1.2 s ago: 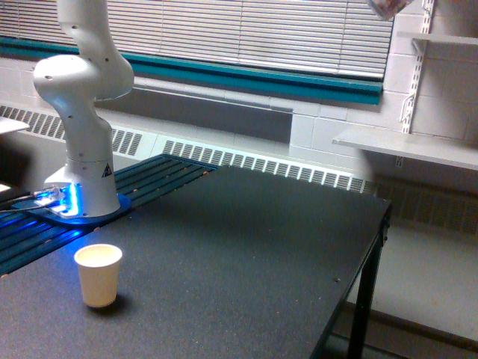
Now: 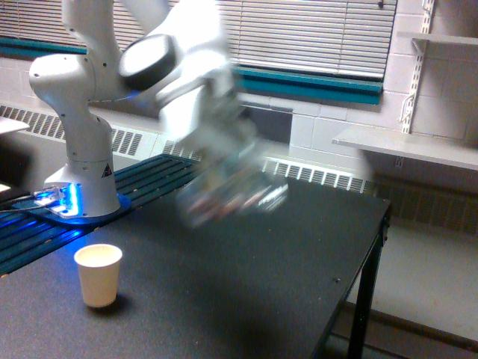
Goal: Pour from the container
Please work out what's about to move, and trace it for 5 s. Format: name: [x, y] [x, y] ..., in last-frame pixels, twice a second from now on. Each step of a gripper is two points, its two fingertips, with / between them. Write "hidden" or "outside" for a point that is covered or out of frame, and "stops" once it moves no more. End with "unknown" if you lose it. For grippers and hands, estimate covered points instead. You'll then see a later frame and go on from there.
clear plastic jar: [232, 192] hidden hidden hidden hidden hidden [1, 234] [2, 224] [14, 222] [27, 218] [36, 214]
red and white wrapped candies: [217, 206] hidden hidden hidden hidden hidden hidden hidden [10, 231] [15, 228] [21, 222]
gripper: [245, 184]/[248, 185] [86, 259]/[91, 259] outside outside outside outside outside outside outside [33, 223]/[34, 224] [40, 219]/[41, 220]

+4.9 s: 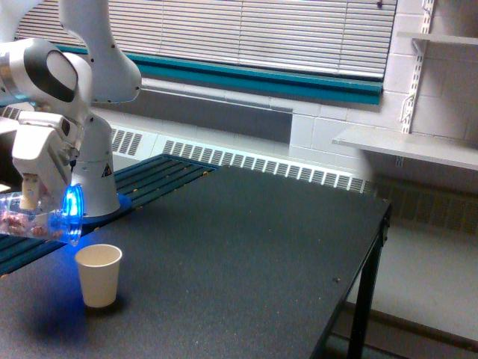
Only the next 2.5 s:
clear plastic jar: [36, 215] [36, 209] [41, 206] stops
red and white wrapped candies: [21, 224] [22, 218] [31, 213] [66, 238] [100, 270] [107, 274]
gripper: [40, 220]/[41, 221] [39, 212]/[40, 214] [46, 208]/[46, 210] [46, 208]/[46, 210] [40, 207]/[40, 209] [46, 207]/[46, 209]

